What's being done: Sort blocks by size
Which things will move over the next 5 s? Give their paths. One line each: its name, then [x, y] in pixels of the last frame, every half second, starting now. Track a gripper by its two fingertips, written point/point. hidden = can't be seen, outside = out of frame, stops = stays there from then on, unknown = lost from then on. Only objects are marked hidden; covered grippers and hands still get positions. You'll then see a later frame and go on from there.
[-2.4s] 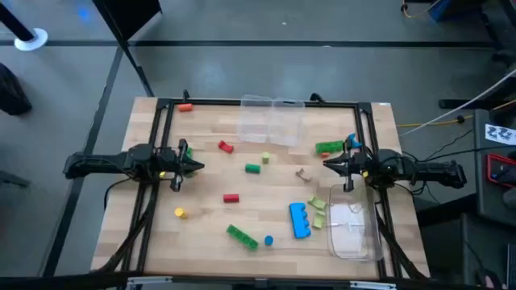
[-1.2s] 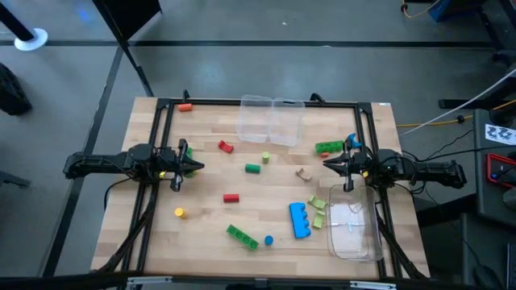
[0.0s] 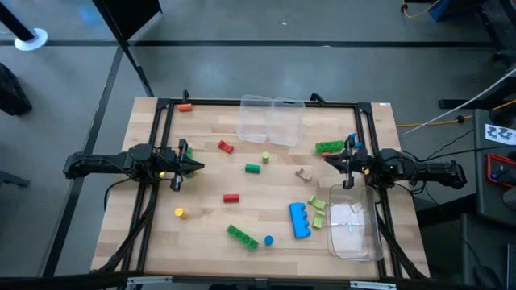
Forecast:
long green studded brick: [330, 147] [330, 147] [330, 147] [330, 147] [330, 147] [330, 147] [331, 147] [334, 148] [338, 153] [343, 172] [350, 193]
robot's right gripper: [324, 157]/[324, 155] [328, 143]/[331, 137] [332, 139]/[336, 131] [324, 144]/[329, 136] [319, 146]/[323, 137] [318, 152]/[320, 143] [319, 152]/[322, 145] [320, 151]/[320, 150] [324, 145]/[324, 145] [321, 154]/[321, 154] [330, 191]/[330, 191]

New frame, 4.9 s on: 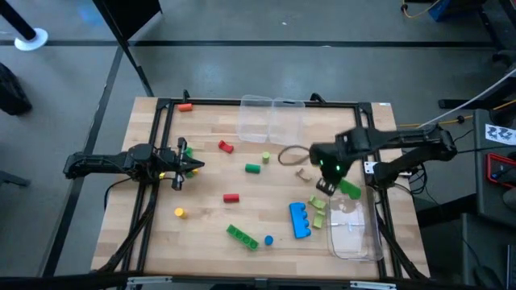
long green studded brick: [347, 187] [359, 215] [361, 218] [356, 216] [348, 215] stops
robot's right gripper: [327, 185]/[328, 184] [340, 208]/[341, 207] [341, 210]/[342, 210] [341, 211]/[345, 207] [345, 214]/[350, 208] [326, 163]/[332, 158] [322, 146]/[327, 140] [321, 150]/[324, 144] [326, 154]/[327, 147] stops

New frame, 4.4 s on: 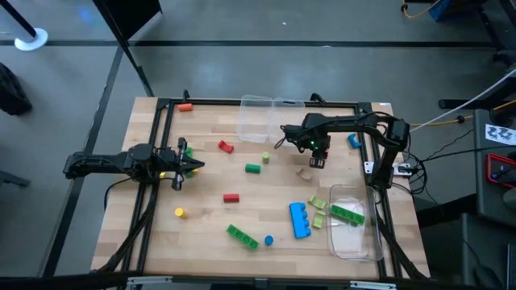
orange arch block: [324, 150] hidden hidden hidden hidden hidden hidden hidden hidden [278, 130] [277, 130]
robot's right gripper: [325, 155]/[326, 149] [328, 157]/[329, 151] [327, 158]/[328, 152] [323, 157]/[323, 153] [326, 155]/[327, 153] [324, 139]/[324, 136] [284, 123]/[285, 121] [280, 128]/[281, 125] [284, 128]/[285, 120] [305, 129]/[307, 123] [315, 130]/[318, 124]

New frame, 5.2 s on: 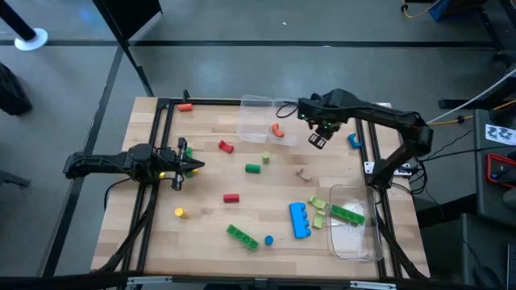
robot's right gripper: [327, 133]/[332, 127] [343, 135]/[348, 131] [351, 138]/[357, 135] [350, 138]/[356, 135] [352, 143]/[357, 140] [352, 143]/[357, 140] [354, 142]/[356, 141] [349, 128]/[351, 127] [306, 114]/[307, 112] [285, 119]/[286, 117] [280, 122]/[281, 120]

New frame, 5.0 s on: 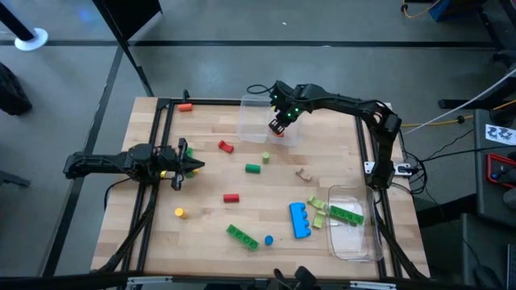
red cylinder block: [231, 198] [231, 198] [231, 198] [231, 198] [231, 198] [231, 198] [234, 194] [246, 175] [258, 157] [259, 130] [257, 123]
robot's left gripper: [204, 165]/[204, 165] [204, 163]/[204, 163] [200, 148]/[200, 154] [204, 145]/[205, 153] [229, 175]/[228, 183] [236, 189]/[236, 196] [233, 193]/[233, 201] [239, 188]/[240, 193] [263, 165]/[264, 171] [258, 120]/[261, 125] [255, 118]/[258, 124]
robot's right gripper: [280, 122]/[281, 121] [277, 123]/[282, 119] [281, 113]/[286, 108] [288, 103]/[293, 98] [296, 105]/[300, 100] [298, 112]/[303, 106] [293, 123]/[297, 117] [292, 150]/[294, 142] [296, 171]/[298, 164] [300, 180]/[303, 173] [298, 171]/[302, 165]

